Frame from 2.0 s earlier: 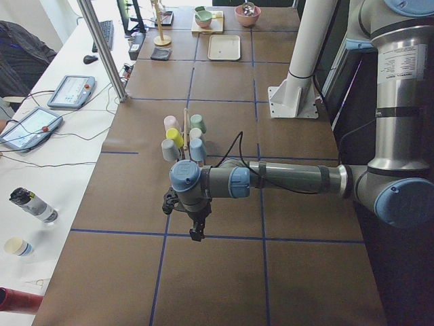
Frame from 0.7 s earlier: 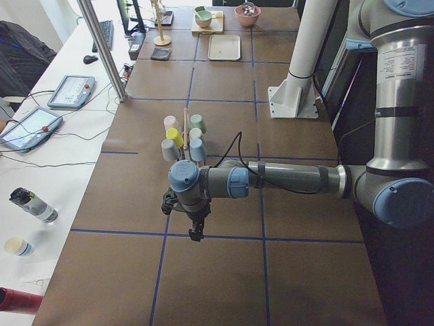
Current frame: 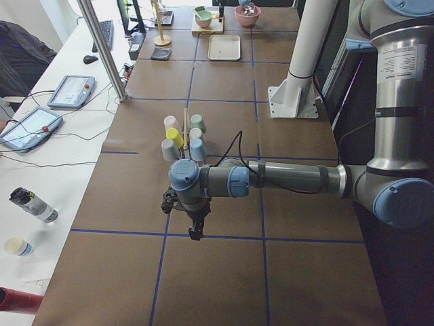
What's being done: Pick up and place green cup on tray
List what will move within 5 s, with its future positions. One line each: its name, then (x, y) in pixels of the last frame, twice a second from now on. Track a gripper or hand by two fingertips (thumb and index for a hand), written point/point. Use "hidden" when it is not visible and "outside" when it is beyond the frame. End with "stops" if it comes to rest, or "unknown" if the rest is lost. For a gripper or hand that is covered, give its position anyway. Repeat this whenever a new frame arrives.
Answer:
cream rectangular tray: (224, 48) (224, 48) (224, 48) (224, 48) (224, 48) (224, 48) (224, 48) (224, 49) (222, 54) (217, 64) (211, 74)
robot's right gripper: (221, 24)/(221, 20) (225, 33)/(224, 30) (227, 37)/(227, 34) (228, 38)/(228, 36) (228, 38)/(228, 37) (229, 39)/(229, 37) (229, 37)/(228, 37) (228, 37)/(228, 37) (225, 37)/(225, 37) (220, 44)/(220, 44) (214, 57)/(214, 57)

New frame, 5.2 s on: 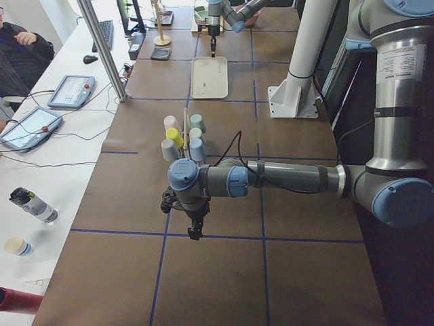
cream rectangular tray: (210, 77) (216, 91) (218, 96) stops
person's hand: (16, 37)/(19, 43) (10, 25)/(9, 25) (9, 21)/(6, 18) (9, 20)/(7, 17) stops
robot's left gripper: (201, 235)/(207, 213) (201, 236)/(208, 213) (201, 236)/(208, 213) (200, 234)/(207, 211) (198, 231)/(206, 209) (193, 228)/(202, 206) (182, 222)/(191, 200) (170, 200)/(182, 180) (161, 151)/(179, 139) (166, 119)/(185, 114) (175, 99)/(193, 97)
robot's right gripper: (214, 62)/(214, 62) (222, 75)/(222, 75) (224, 78)/(224, 77) (219, 67)/(220, 62) (211, 38)/(209, 31) (213, 13)/(209, 7) (226, 4)/outside stops

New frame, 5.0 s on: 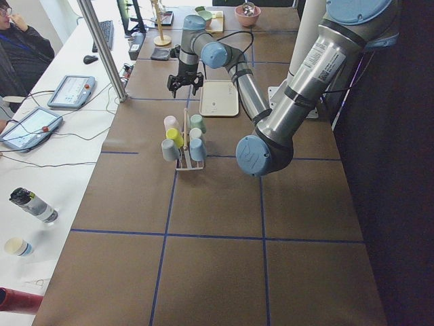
person's hand: (11, 19)/(9, 15) (11, 19)/(9, 15) (11, 19)/(9, 15) (11, 19)/(9, 15) (11, 19)/(9, 15) (11, 19)/(9, 15) (11, 19)/(9, 15) (17, 16)/(16, 11) (28, 11)/(29, 5) (23, 14)/(23, 8) (16, 17)/(14, 12)
robot's left gripper: (175, 99)/(193, 96) (175, 93)/(194, 99) (180, 93)/(196, 104) (186, 95)/(201, 106) (193, 101)/(207, 110) (194, 105)/(207, 114) (193, 110)/(206, 119) (191, 114)/(204, 123) (191, 120)/(203, 129) (190, 125)/(202, 135) (190, 126)/(203, 135)

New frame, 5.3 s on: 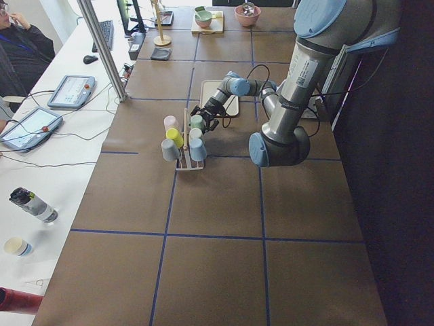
green cup: (198, 124) (197, 122) (195, 118) (193, 110) (197, 101) (203, 90) (207, 81) (207, 76) (206, 75) (209, 83) (211, 90)
robot's left gripper: (190, 127)/(202, 135) (190, 126)/(200, 133) (188, 121)/(198, 129) (187, 113)/(196, 121) (188, 101)/(198, 110) (195, 91)/(206, 101) (199, 80)/(210, 85) (198, 77)/(207, 75) (198, 81)/(206, 75) (201, 91)/(211, 86) (208, 93)/(217, 88)

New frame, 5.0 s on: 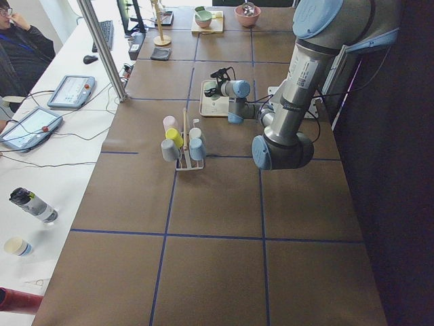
person's hand: (12, 19)/(10, 16) (12, 19)/(10, 16) (12, 19)/(10, 16) (12, 19)/(10, 16) (12, 19)/(10, 16) (12, 19)/(10, 16) (12, 19)/(10, 16) (12, 19)/(10, 16) (13, 19)/(10, 15) (19, 18)/(16, 12) (26, 13)/(24, 6)
robot's left gripper: (208, 93)/(217, 88) (209, 93)/(219, 88) (209, 92)/(220, 87) (209, 92)/(220, 88) (209, 93)/(220, 88) (209, 93)/(220, 88) (209, 94)/(220, 89) (209, 91)/(221, 86) (205, 81)/(219, 76) (194, 90)/(208, 83) (177, 112)/(193, 104)

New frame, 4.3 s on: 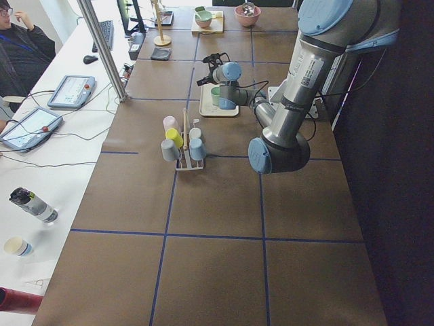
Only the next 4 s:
person's hand: (17, 20)/(14, 14) (24, 15)/(21, 8) (23, 14)/(21, 8) (19, 16)/(16, 11) (14, 18)/(11, 14) (12, 20)/(10, 15) stops
robot's left gripper: (198, 85)/(212, 79) (185, 100)/(199, 93) (167, 146)/(182, 135) (187, 219)/(194, 197) (201, 238)/(205, 214) (201, 239)/(205, 215) (200, 241)/(205, 217) (203, 244)/(208, 220) (206, 246)/(210, 221)

